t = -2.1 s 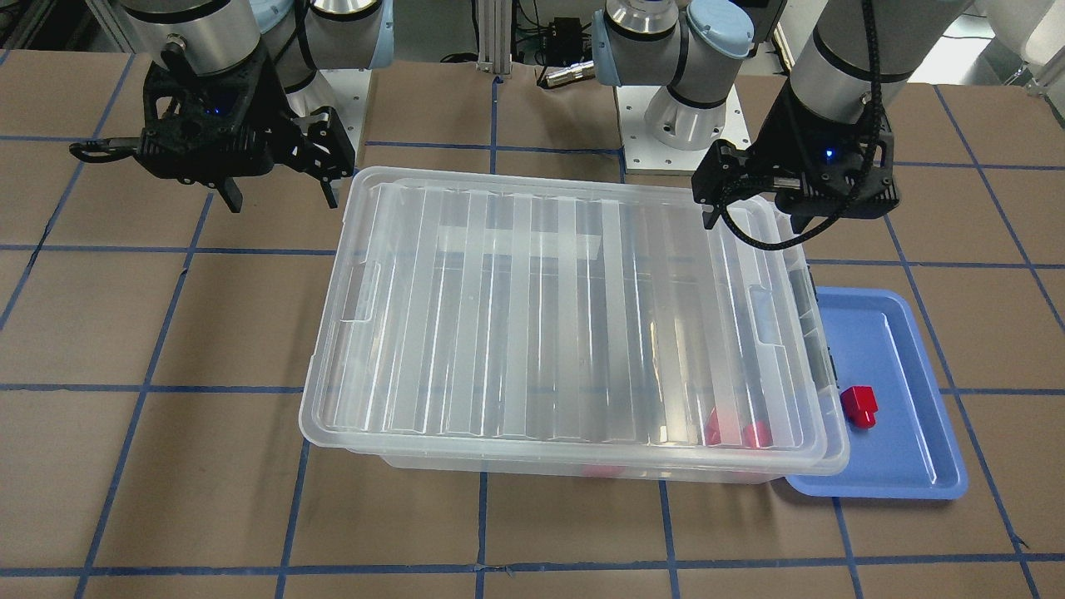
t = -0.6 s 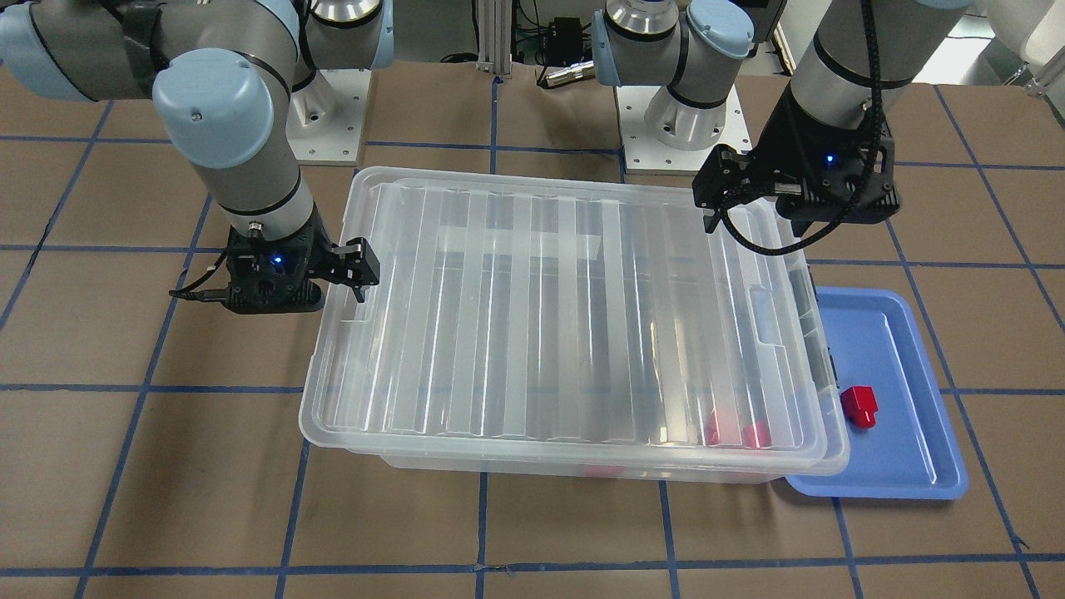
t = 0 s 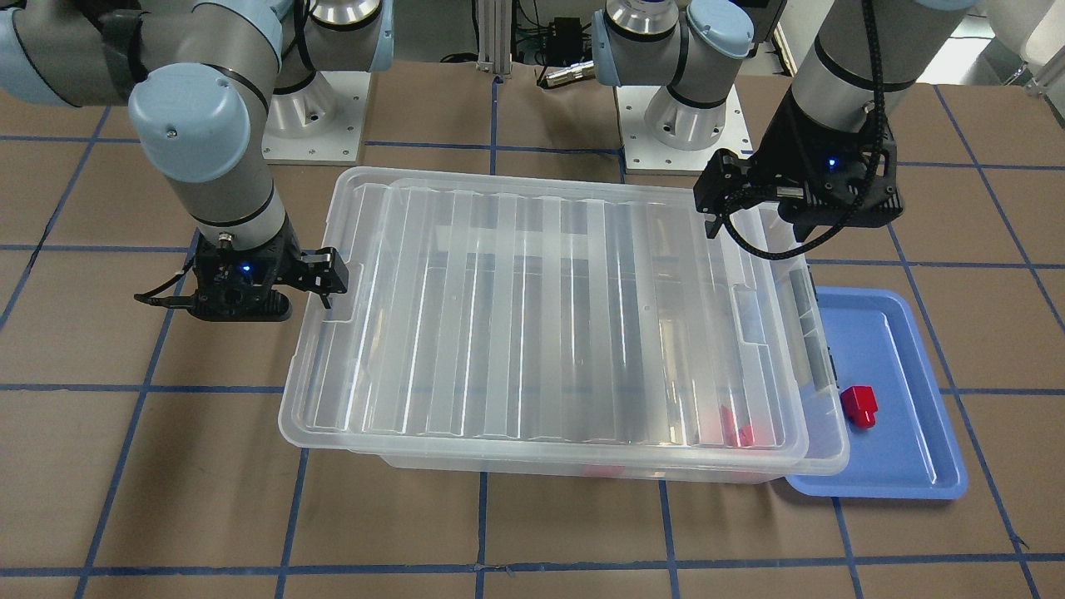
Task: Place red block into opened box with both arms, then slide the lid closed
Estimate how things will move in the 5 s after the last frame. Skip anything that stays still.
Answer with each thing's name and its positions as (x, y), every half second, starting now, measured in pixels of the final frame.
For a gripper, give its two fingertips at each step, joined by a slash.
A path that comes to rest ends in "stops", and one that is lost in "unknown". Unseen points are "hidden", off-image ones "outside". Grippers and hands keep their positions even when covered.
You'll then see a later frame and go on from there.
red block: (859, 404) (859, 404) (859, 404) (859, 404) (859, 404) (859, 404) (859, 405) (860, 406) (879, 398) (913, 382) (947, 366)
clear ribbed plastic lid: (544, 313) (507, 310) (471, 308) (448, 307) (426, 306) (414, 305) stops
robot's left gripper: (791, 237)/(711, 233) (797, 239)/(716, 235) (876, 254)/(799, 255) (939, 289)/(865, 284) (956, 344)/(890, 341) (935, 385)/(875, 380) (915, 410)/(858, 403) (895, 413)/(842, 407) (874, 409)/(850, 406) (914, 415)/(892, 412) (975, 376)/(947, 372)
robot's right gripper: (326, 301)/(253, 301) (283, 303)/(208, 301) (249, 302)/(171, 300) (217, 301)/(137, 297) (191, 301)/(110, 294) (188, 300)/(107, 294) (188, 298)/(107, 292) (188, 293)/(106, 287) (225, 248)/(138, 243) (263, 217)/(175, 214) (268, 216)/(180, 213)

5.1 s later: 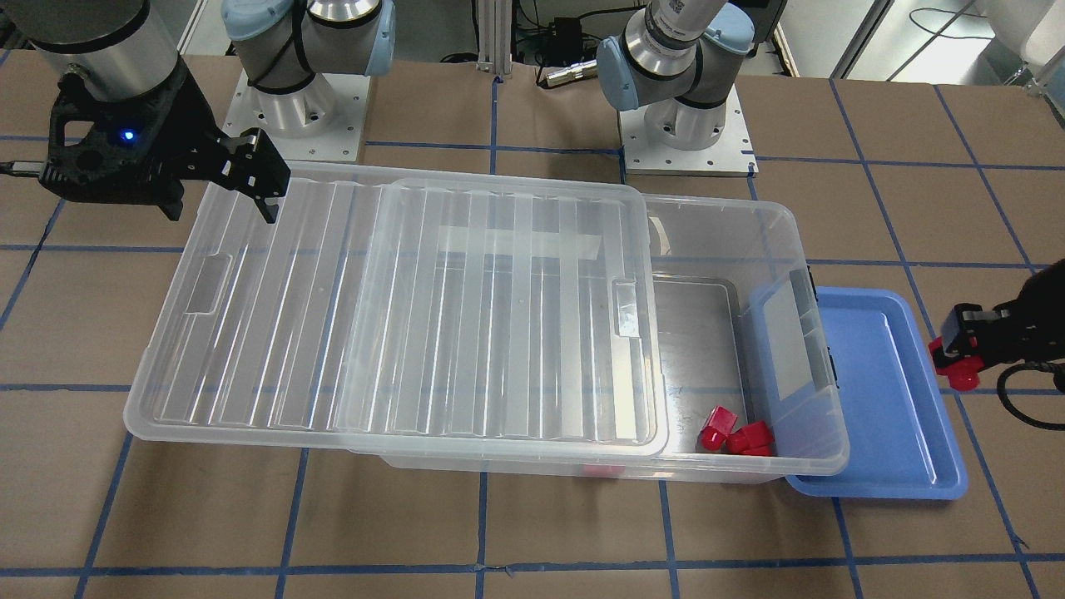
red block: (955, 363) (874, 356) (792, 349) (749, 350) (741, 356) (730, 359) (719, 362) stops
robot's left gripper: (964, 367)/(935, 363) (830, 349)/(801, 347) (766, 339)/(740, 338) (751, 347)/(727, 345) (747, 355)/(724, 353) (735, 361)/(713, 358) (725, 363)/(704, 361) (734, 360)/(697, 357) (769, 350)/(709, 345) (817, 309)/(745, 306) (805, 252)/(727, 252)
robot's right gripper: (268, 216)/(181, 213) (267, 217)/(179, 215) (265, 218)/(177, 215) (265, 218)/(177, 215) (266, 217)/(178, 214) (267, 216)/(179, 213) (267, 216)/(179, 213) (266, 216)/(179, 213) (258, 217)/(169, 216) (255, 218)/(166, 217) (192, 226)/(103, 230)

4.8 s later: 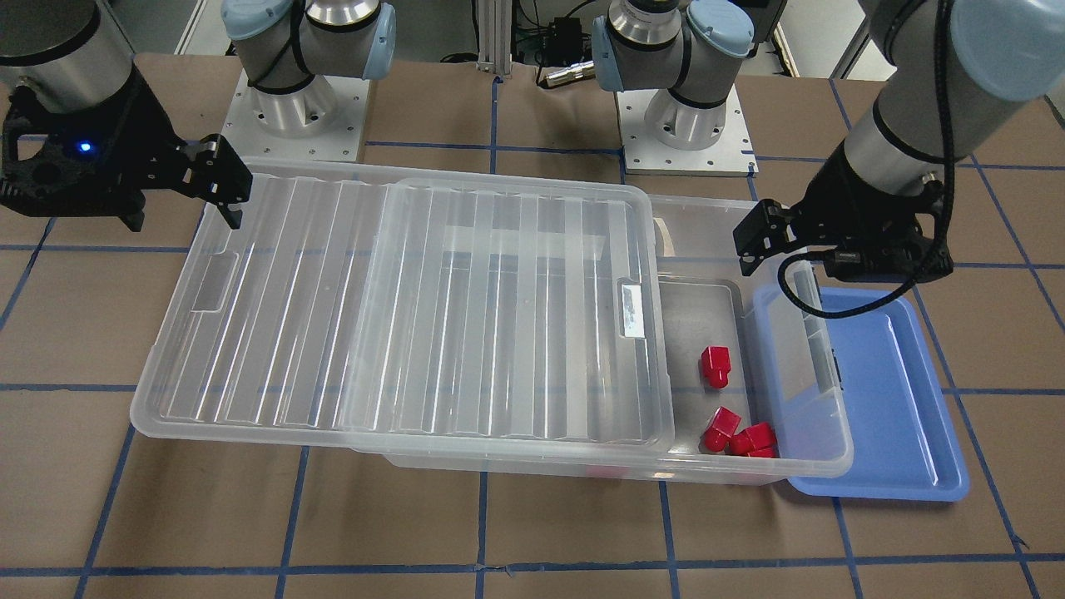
clear ribbed plastic lid: (419, 303) (419, 303) (429, 304) (444, 306) (474, 309) (526, 313) (556, 314) stops
robot's left gripper: (820, 270)/(743, 270) (768, 223)/(689, 224) (765, 210)/(690, 212) (778, 210)/(701, 213) (792, 213)/(715, 217) stops
robot's right gripper: (229, 222)/(139, 223) (141, 248)/(57, 251) (166, 264)/(92, 266) (193, 270)/(122, 272) (237, 278)/(165, 282) (298, 287)/(228, 292) (314, 289)/(244, 294) (323, 288)/(253, 294) (308, 285)/(233, 291) (284, 213)/(197, 219) (289, 198)/(201, 204)

